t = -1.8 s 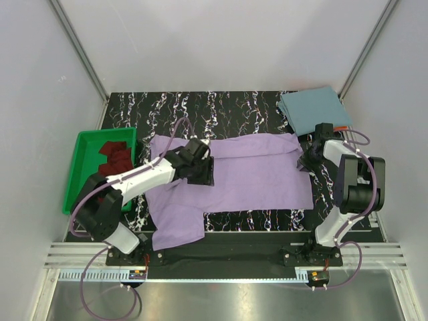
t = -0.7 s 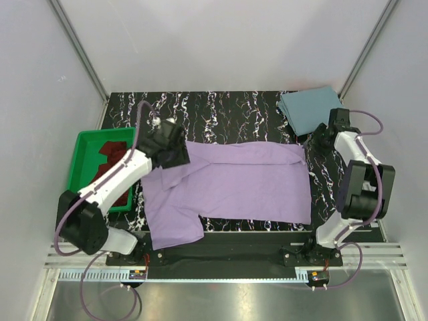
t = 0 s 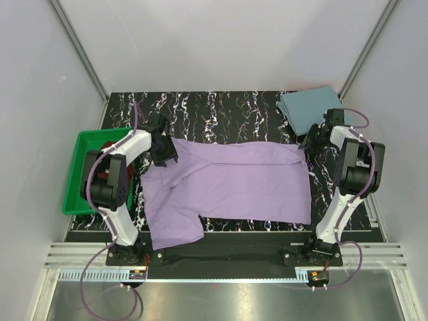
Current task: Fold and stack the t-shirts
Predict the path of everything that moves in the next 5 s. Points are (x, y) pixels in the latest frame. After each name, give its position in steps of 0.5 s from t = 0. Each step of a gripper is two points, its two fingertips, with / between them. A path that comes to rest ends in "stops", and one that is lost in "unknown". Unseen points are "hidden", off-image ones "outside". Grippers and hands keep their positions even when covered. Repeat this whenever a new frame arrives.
robot's left gripper: (167, 165)/(176, 161) (164, 167)/(174, 163) (162, 168)/(171, 164) (162, 147)/(172, 143) (157, 154)/(167, 151) (153, 147)/(165, 143) (157, 146)/(168, 142) (164, 148)/(164, 148) (158, 156)/(166, 152) (159, 146)/(168, 143) (192, 156)/(203, 159)
robot's right gripper: (300, 148)/(305, 151) (305, 142)/(305, 142) (306, 140)/(307, 140) (306, 141)/(307, 141) (308, 167)/(308, 167) (311, 166)/(311, 166) (301, 146)/(301, 146) (302, 145)/(302, 145) (307, 145)/(307, 145) (309, 145)/(309, 145) (297, 129)/(300, 132)

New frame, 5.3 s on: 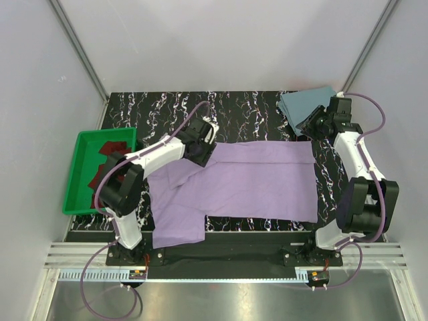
robot's left gripper: (193, 158)/(204, 163) (197, 163)/(202, 166) (199, 146)/(199, 146) (186, 139)/(194, 142) (190, 154)/(201, 158) (188, 161)/(198, 166) (192, 159)/(192, 159) (186, 151)/(186, 151) (186, 148)/(186, 148) stops
robot's right gripper: (297, 127)/(301, 131) (297, 126)/(301, 130) (277, 130)/(282, 133) (224, 156)/(227, 156) (220, 159)/(223, 159) (223, 149)/(226, 150) (224, 150)/(227, 151) (208, 153)/(214, 154) (198, 156)/(205, 160) (198, 156)/(206, 162) (196, 153)/(203, 160)

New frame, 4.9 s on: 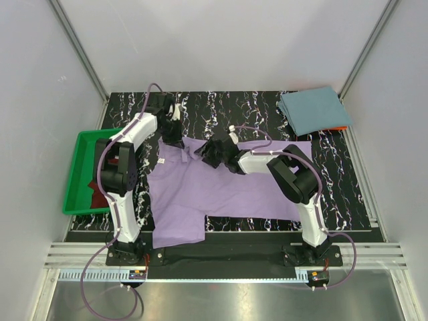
robot's left gripper: (183, 147)/(183, 147) (183, 147)/(183, 147) (183, 147)/(183, 147) (181, 148)/(181, 148) (184, 150)/(184, 150) (183, 152)/(183, 152) (184, 152)/(184, 152) (185, 154)/(185, 154) (169, 177)/(181, 177) (170, 182)/(178, 179) (175, 181)/(175, 181)
robot's right gripper: (196, 153)/(203, 159) (196, 152)/(200, 156) (199, 155)/(199, 155) (204, 151)/(204, 151) (197, 158)/(204, 162) (197, 154)/(202, 158) (199, 157)/(199, 157) (206, 159)/(206, 159) (214, 178)/(214, 178) stops

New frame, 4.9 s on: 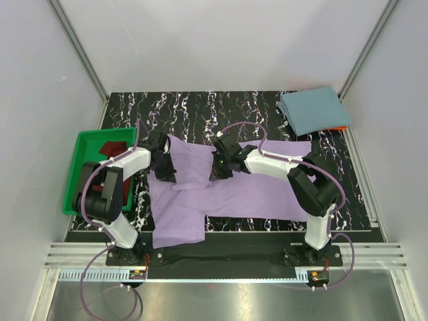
robot's left gripper: (175, 180)/(175, 180) (169, 182)/(175, 180) (173, 182)/(173, 182) (171, 179)/(171, 179) (160, 154)/(170, 151) (162, 144)/(167, 143) (157, 144)/(162, 142) (149, 131)/(160, 128) (168, 189)/(180, 187) (171, 196)/(184, 192) (160, 196)/(174, 187)
robot's right gripper: (211, 179)/(211, 179) (211, 179)/(211, 179) (211, 179)/(211, 179) (211, 179)/(211, 179) (223, 175)/(230, 177) (258, 153)/(261, 154) (271, 151)/(273, 152) (272, 144)/(282, 150) (301, 185)/(309, 198) (307, 207)/(311, 219) (309, 211)/(310, 220)

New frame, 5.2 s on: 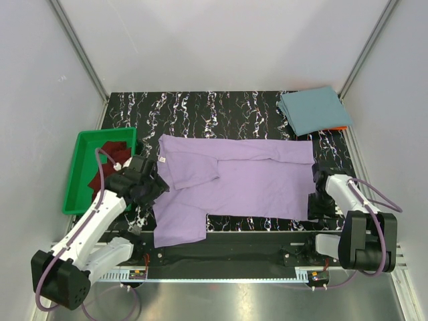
robot's left gripper: (155, 201)/(167, 190) (153, 214)/(160, 204) (163, 215)/(171, 211) (183, 225)/(195, 229) (188, 222)/(198, 232) (198, 220)/(199, 220) (199, 207)/(199, 207) (193, 177)/(201, 181) (184, 163)/(193, 165) (176, 158)/(185, 159) (192, 209)/(201, 215)
robot's right gripper: (311, 211)/(310, 219) (310, 212)/(310, 217) (310, 204)/(310, 204) (307, 184)/(307, 186) (305, 154)/(308, 158) (306, 150)/(309, 154) (305, 151)/(307, 155) (296, 158)/(299, 161) (289, 151)/(290, 152) (291, 150)/(293, 153) (295, 145)/(298, 150)

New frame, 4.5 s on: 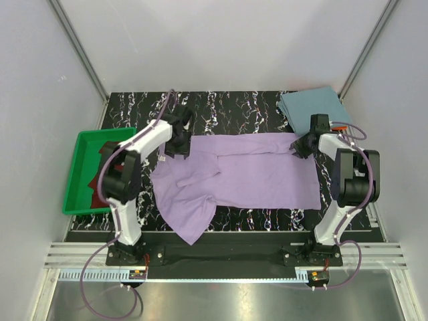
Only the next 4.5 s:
purple t-shirt: (231, 176) (231, 176) (231, 176) (231, 176) (231, 176) (231, 175) (234, 173) (235, 172) (235, 169) (233, 164)
robot's left gripper: (175, 157)/(185, 158) (192, 212)/(201, 218) (199, 231)/(207, 238) (194, 234)/(201, 240) (195, 234)/(199, 238) (199, 228)/(199, 228) (192, 212)/(192, 212) (191, 196)/(191, 196) (187, 190)/(187, 190) (175, 169)/(175, 169)
robot's right gripper: (291, 149)/(294, 153) (295, 146)/(298, 151) (296, 146)/(299, 151) (295, 147)/(299, 152) (296, 147)/(299, 151) (315, 156)/(319, 163) (320, 186)/(325, 197) (312, 204)/(315, 212) (317, 204)/(317, 204) (322, 177)/(322, 177)

